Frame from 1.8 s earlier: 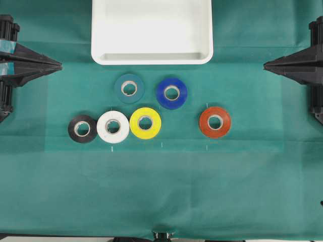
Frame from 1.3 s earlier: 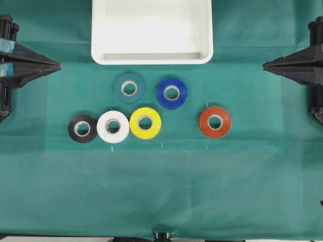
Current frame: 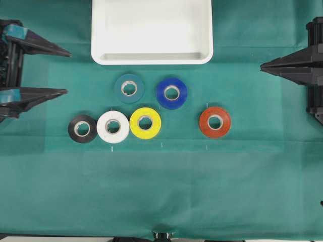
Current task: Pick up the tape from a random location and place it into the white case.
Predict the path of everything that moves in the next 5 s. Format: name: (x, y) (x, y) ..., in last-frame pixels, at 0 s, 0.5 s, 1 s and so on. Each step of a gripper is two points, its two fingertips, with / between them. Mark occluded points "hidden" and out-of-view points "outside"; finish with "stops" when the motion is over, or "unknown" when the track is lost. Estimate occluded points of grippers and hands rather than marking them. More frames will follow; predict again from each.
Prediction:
robot's left gripper: (71, 52)/(65, 98) (109, 55)/(104, 101) (157, 58)/(153, 105) (187, 61)/(183, 108) (187, 63)/(183, 109) (185, 76)/(182, 116) (178, 79)/(175, 118) (177, 79)/(175, 118) (179, 80)/(176, 119) (176, 86)/(175, 122) (177, 90)/(176, 124)

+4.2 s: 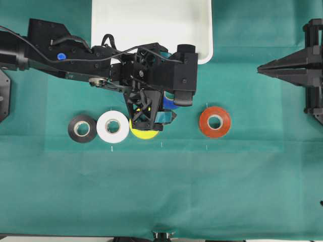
blue tape roll: (172, 93) (172, 93) (172, 93) (172, 93) (172, 93) (172, 93) (172, 93) (170, 92) (167, 88) (165, 84) (164, 83)
robot's left gripper: (178, 83)/(175, 121) (176, 87)/(175, 122) (177, 91)/(176, 124) (175, 91)/(175, 123) (174, 91)/(175, 123) (172, 97)/(172, 116) (171, 102)/(171, 110) (170, 102)/(171, 110) (167, 96)/(167, 105) (166, 91)/(166, 101) (166, 92)/(165, 102)

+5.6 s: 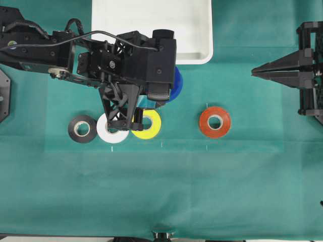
blue tape roll: (163, 83) (162, 71) (162, 60) (155, 17) (153, 8) (151, 13) (149, 19) (148, 25) (148, 28) stops
robot's left gripper: (164, 92)/(163, 103) (164, 93)/(163, 103) (165, 67)/(165, 78) (159, 24)/(161, 34) (158, 17)/(160, 27) (158, 18)/(160, 28) (155, 27)/(157, 35) (154, 32)/(156, 39) (153, 34)/(156, 42) (151, 28)/(158, 49) (150, 24)/(159, 53)

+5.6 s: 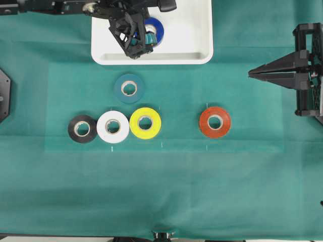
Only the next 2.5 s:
robot's left gripper: (149, 15)/(157, 48) (150, 14)/(158, 49) (147, 6)/(155, 43) stops

